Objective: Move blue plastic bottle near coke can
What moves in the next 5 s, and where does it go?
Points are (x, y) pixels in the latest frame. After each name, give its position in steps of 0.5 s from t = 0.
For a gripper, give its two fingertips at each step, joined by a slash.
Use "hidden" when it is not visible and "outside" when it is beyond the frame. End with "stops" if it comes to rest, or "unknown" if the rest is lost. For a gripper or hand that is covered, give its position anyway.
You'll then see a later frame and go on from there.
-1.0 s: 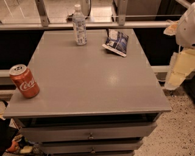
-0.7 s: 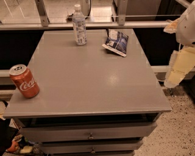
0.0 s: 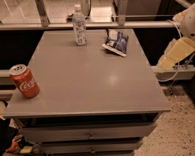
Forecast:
gripper with yellow fingers: (159, 69)/(174, 19) (141, 51)/(165, 5) (129, 41)/(153, 0) (118, 35)/(142, 1) (105, 32)/(129, 3) (93, 29)/(116, 5) (84, 30)/(106, 9) (80, 32)/(100, 13) (74, 34)/(93, 16) (70, 33)/(88, 16) (69, 30)/(82, 18)

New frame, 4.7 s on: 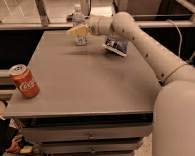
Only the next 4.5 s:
clear plastic water bottle: (80, 27) (78, 27) (77, 27) (76, 27) (76, 26) (78, 26) (73, 35) (64, 47) (55, 57) (49, 64)
gripper with yellow fingers: (68, 33)/(86, 16) (69, 29)/(81, 19) (69, 28)/(78, 20) (69, 27)/(77, 20) (68, 26)/(77, 18) (69, 25)/(78, 18) (63, 35)/(73, 26) (53, 48)/(65, 37) (43, 59)/(55, 47) (36, 66)/(49, 54)

